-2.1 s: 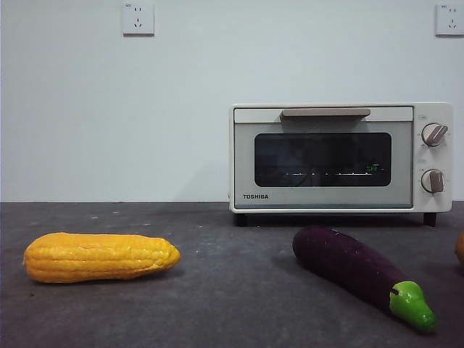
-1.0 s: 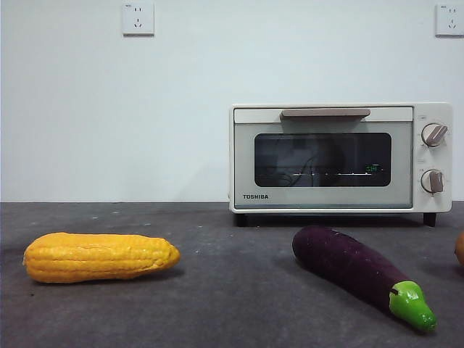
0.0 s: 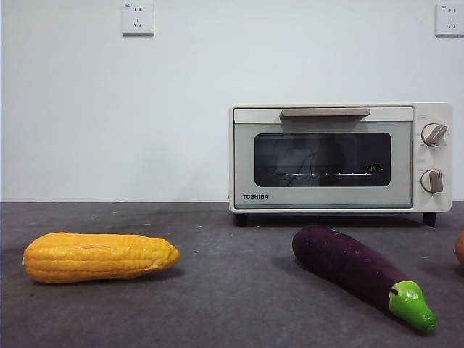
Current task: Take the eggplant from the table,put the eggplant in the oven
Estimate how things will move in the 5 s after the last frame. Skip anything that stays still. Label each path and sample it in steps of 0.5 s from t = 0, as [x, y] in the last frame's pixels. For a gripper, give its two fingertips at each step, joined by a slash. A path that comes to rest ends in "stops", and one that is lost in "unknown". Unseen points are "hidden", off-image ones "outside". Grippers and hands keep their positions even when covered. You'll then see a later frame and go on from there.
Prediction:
left gripper: outside outside outside outside [241, 9]/[243, 6] [268, 39]/[270, 36] [287, 74]/[289, 71] [290, 84]/[292, 81] [293, 94]/[295, 90] [297, 108]/[299, 104] [297, 108]/[299, 105]

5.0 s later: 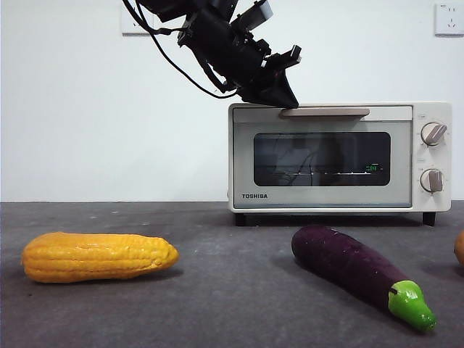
oven door with glass window: [323, 158] [326, 157] [332, 160] [344, 208] [347, 216] stops
left gripper: [296, 108]/[298, 104] [321, 111]/[324, 108] [362, 125]/[366, 121] [392, 117]/[396, 112] [352, 60]/[356, 56] outside outside outside outside outside [38, 33]/[43, 26]

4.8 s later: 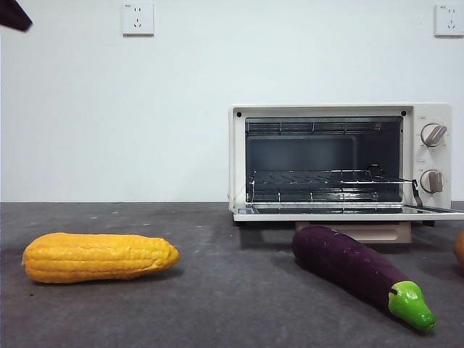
purple eggplant with green stem: [362, 276] [362, 276] [362, 276] [362, 276] [362, 276] [341, 278] [305, 181] [317, 161] [328, 154] [331, 159] [331, 166]
left gripper: [26, 30]/[32, 24] [52, 36]/[57, 29] [63, 36]/[69, 29] [65, 35]/[70, 28] [65, 35]/[70, 28] [65, 35]/[70, 28] [66, 34]/[71, 26] [75, 31]/[80, 23] [80, 30]/[85, 22] [82, 29]/[87, 21] [84, 29]/[89, 21]
right gripper: outside [349, 138]/[437, 190] [339, 220]/[434, 244] [333, 273]/[428, 276] [336, 289]/[430, 290] [351, 294]/[390, 285] [318, 190]/[346, 188] [322, 166]/[344, 170] [323, 158]/[339, 165] [321, 151]/[341, 162] [324, 149]/[349, 162]

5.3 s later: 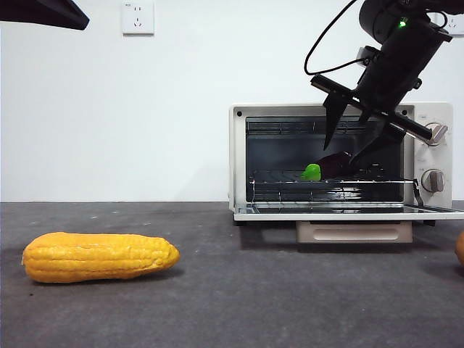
left gripper: [84, 29]/[89, 21] [84, 29]/[89, 21] [84, 29]/[89, 21] [84, 29]/[89, 21] [85, 28]/[90, 20] [109, 83]/[113, 76] [167, 192]/[171, 187] [202, 224]/[206, 219] [217, 238]/[220, 232] [229, 226]/[233, 221] [238, 234]/[242, 228]
right gripper: [324, 150]/[349, 163] [347, 58]/[375, 72] outside outside outside outside outside outside outside outside outside

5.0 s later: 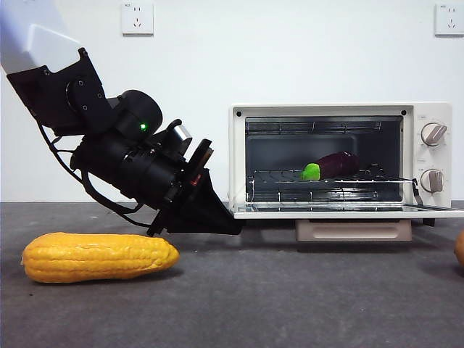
purple eggplant with green stem: [331, 166] [330, 160] [322, 157] [319, 162] stops
oven door with glass window: [347, 213] [344, 191] [330, 159] [323, 158] stops
left gripper: [239, 234]/[242, 228] [244, 205]/[246, 200] [252, 147]/[254, 143] [242, 133]/[245, 129] [228, 88]/[230, 84] [211, 11]/[214, 7] outside outside outside outside outside

